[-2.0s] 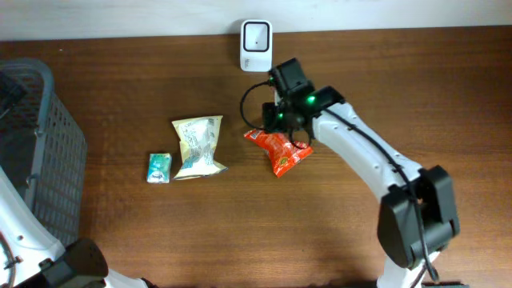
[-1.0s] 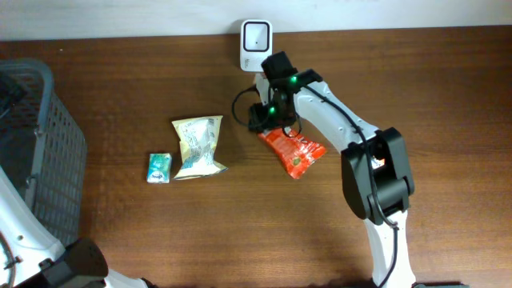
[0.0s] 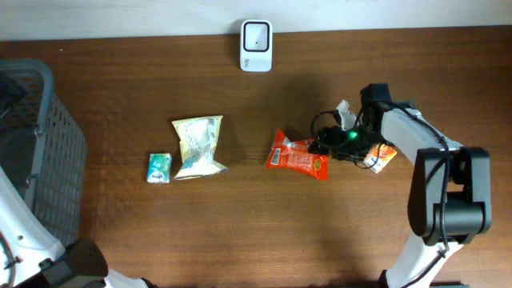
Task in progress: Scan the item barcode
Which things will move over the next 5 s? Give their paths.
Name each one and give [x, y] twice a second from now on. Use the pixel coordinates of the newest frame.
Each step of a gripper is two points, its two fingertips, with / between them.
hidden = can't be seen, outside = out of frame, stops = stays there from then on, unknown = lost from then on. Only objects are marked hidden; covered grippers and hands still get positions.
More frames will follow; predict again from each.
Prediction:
red snack bag: [299, 155] [274, 159] [269, 159] [260, 161] [257, 159] [248, 163] [242, 166] [242, 166] [242, 165] [247, 166] [267, 164]
robot's right gripper: [311, 152]/[335, 156] [289, 158]/[301, 158] [283, 147]/[295, 146] [273, 167]/[273, 167] [273, 148]/[288, 146] [268, 146]/[288, 144] [271, 155]/[278, 152] [244, 161]/[244, 161] [283, 149]/[283, 149] [210, 170]/[210, 170] [235, 159]/[237, 159]

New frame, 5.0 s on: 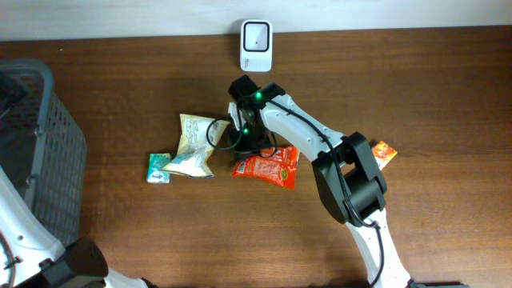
red snack bag: [267, 164] [267, 163] [257, 167] [276, 157] [277, 156] [267, 161] [261, 165] [260, 159] [261, 159] [245, 162] [268, 146]
robot's right gripper: [235, 159]/[237, 159] [276, 151]/[304, 140] [273, 166]/[282, 162] [293, 140]/[293, 140] [275, 136]/[275, 136] [266, 151]/[293, 139] [271, 154]/[282, 151] [273, 138]/[273, 138] [262, 145]/[295, 153] [258, 154]/[260, 155] [291, 117]/[295, 117]

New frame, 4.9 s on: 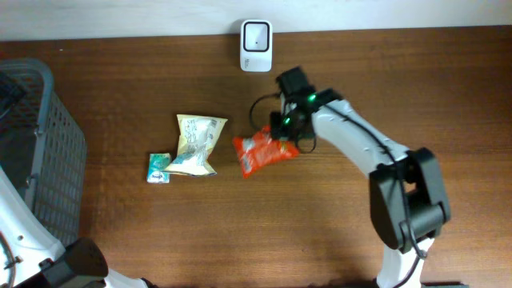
red snack bag: [264, 150] [283, 128] [281, 146] [278, 150] [273, 146] [274, 118] [259, 49] [232, 8] [237, 20] [233, 33] [238, 29]
robot's right gripper: [278, 136]/[278, 136] [280, 111]/[299, 115] [256, 143]/[276, 132] [285, 146]/[305, 157] [274, 149]/[276, 149] [293, 80]/[293, 80] [260, 35]/[260, 35] outside [234, 18]/[235, 17] [233, 28]/[234, 28] [238, 32]/[238, 32]

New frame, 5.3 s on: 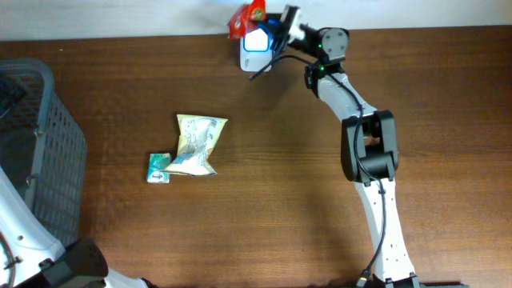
red snack bag: [246, 18] [283, 13] [345, 76] [388, 147] [404, 166] stops
pale yellow snack bag: [195, 145] [195, 145] [195, 145] [195, 145] [196, 147] [215, 147] [262, 137] [262, 142] [266, 148] [242, 146] [258, 132]
robot's right gripper: [249, 16]/[249, 16] [288, 4]/[288, 4] [345, 51]/[345, 51] [391, 141]/[402, 143] [241, 92]/[267, 88] [208, 170]/[232, 157] [243, 122]/[256, 119] [247, 139]/[259, 137] [307, 112]/[339, 120] [247, 143]/[268, 152] [271, 136]/[271, 136]

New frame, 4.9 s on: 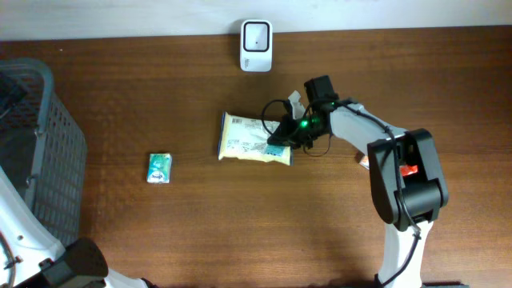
pale yellow snack bag: [256, 139] [264, 105] [280, 22] [274, 34] [288, 32] [340, 62] [379, 115] [371, 119] stops
teal tissue pack: [159, 168] [159, 168] [159, 168] [159, 168] [159, 168] [159, 168] [159, 168] [159, 168] [159, 168] [158, 169] [199, 163]
robot's right gripper: [269, 142]/[269, 142] [283, 100]/[283, 100] [305, 31]/[306, 30] [274, 27]/[274, 27] [275, 13]/[275, 13] [357, 61]/[358, 61] [387, 121]/[403, 126] [319, 67]/[343, 69] [160, 166]/[173, 158] [162, 168]/[170, 163] [203, 161]/[203, 161]

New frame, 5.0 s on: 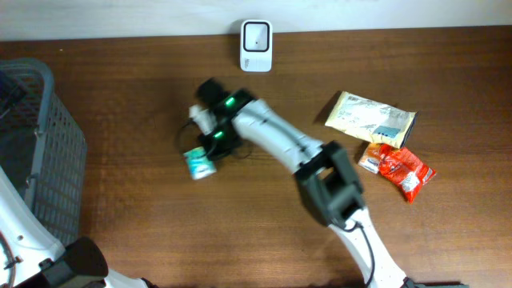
teal tissue pack: [199, 163] [211, 161] [231, 135] [272, 85] [270, 61] hidden hidden hidden hidden [332, 144] [332, 144]
robot's right gripper: [203, 161]/[203, 161] [216, 151]/[231, 145] [217, 162]/[218, 161] [279, 82]/[279, 82] [282, 85]/[282, 85] [263, 25]/[263, 24] [260, 33]/[260, 33] [273, 30]/[273, 29] [376, 128]/[403, 133] [361, 113]/[393, 119] [361, 109]/[393, 115]

